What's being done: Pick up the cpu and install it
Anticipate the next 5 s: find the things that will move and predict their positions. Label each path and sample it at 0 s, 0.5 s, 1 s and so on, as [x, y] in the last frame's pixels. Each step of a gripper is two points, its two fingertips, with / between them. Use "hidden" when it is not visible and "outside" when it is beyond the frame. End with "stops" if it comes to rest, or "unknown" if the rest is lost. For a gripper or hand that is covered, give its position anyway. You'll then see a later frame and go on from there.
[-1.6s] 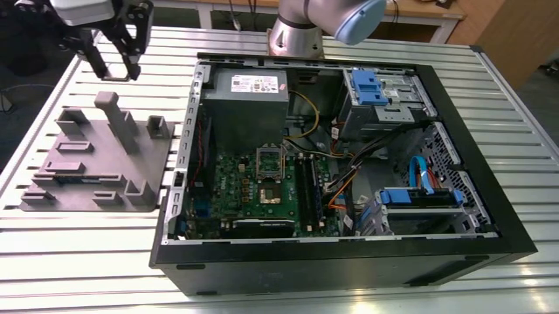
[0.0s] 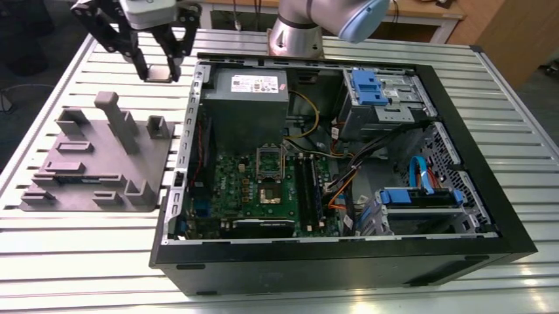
silver CPU chip: [159, 73] [170, 74] [181, 74] [191, 74] [199, 75] [207, 75] [216, 75] [223, 75] [227, 76] [231, 77] [231, 77]
gripper: [175, 81]/[148, 80] [189, 81]/[162, 81] [199, 82]/[172, 81] [207, 82]/[180, 81] [214, 82]/[188, 81] [222, 82]/[195, 81] [231, 82]/[204, 82] [239, 82]/[212, 82] [245, 83]/[219, 82] stops

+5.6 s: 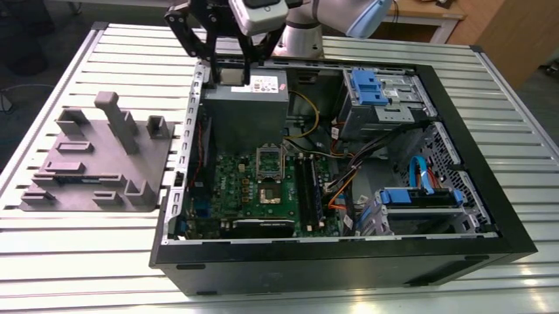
silver CPU chip: [231, 78] [239, 81] [246, 85] [253, 90] [257, 94] [260, 99] [264, 103] [268, 107] [269, 109] [269, 112] [268, 116]
gripper: [247, 83]/[220, 83] [251, 87]/[225, 86] [263, 90]/[236, 89] [268, 95]/[241, 94] [269, 108]/[242, 107] [277, 114]/[250, 113] [283, 115]/[256, 114] [283, 115]/[257, 114] [283, 115]/[257, 114] [283, 117]/[257, 116] [283, 122]/[256, 122]

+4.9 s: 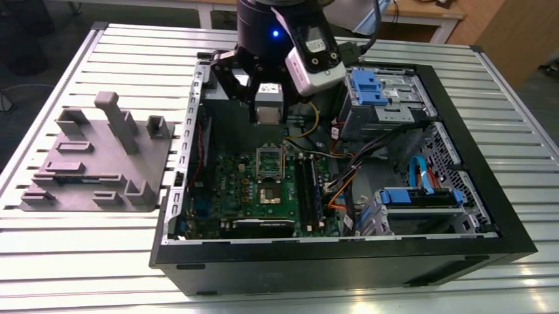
silver CPU chip: [268, 115] [268, 120] [268, 124] [268, 128] [268, 131] [268, 133] [268, 133] [268, 135] [267, 138] [267, 141] [267, 145]
gripper: [283, 121]/[256, 121] [282, 126]/[256, 125] [282, 130]/[257, 130] [282, 134]/[257, 134] [282, 138]/[257, 138] [281, 138]/[257, 139] [281, 139]/[257, 139] [281, 139]/[257, 139] [281, 143]/[257, 143] [281, 146]/[257, 146] [280, 149]/[257, 150]

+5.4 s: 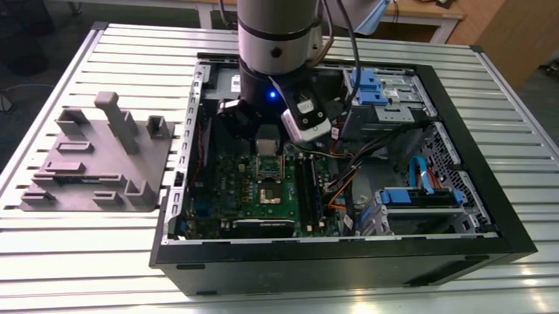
silver CPU chip: [266, 147] [266, 149] [266, 151] [268, 156] [270, 161] [271, 166] [271, 172] [272, 178] [273, 181] [273, 184] [273, 186]
gripper: [280, 152]/[257, 152] [280, 154]/[257, 154] [280, 155]/[257, 156] [280, 161]/[257, 161] [283, 166]/[261, 166] [284, 170]/[262, 170] [284, 177]/[262, 177] [286, 182]/[264, 182] [286, 185]/[265, 185] [286, 188]/[265, 188] [286, 190]/[265, 190]

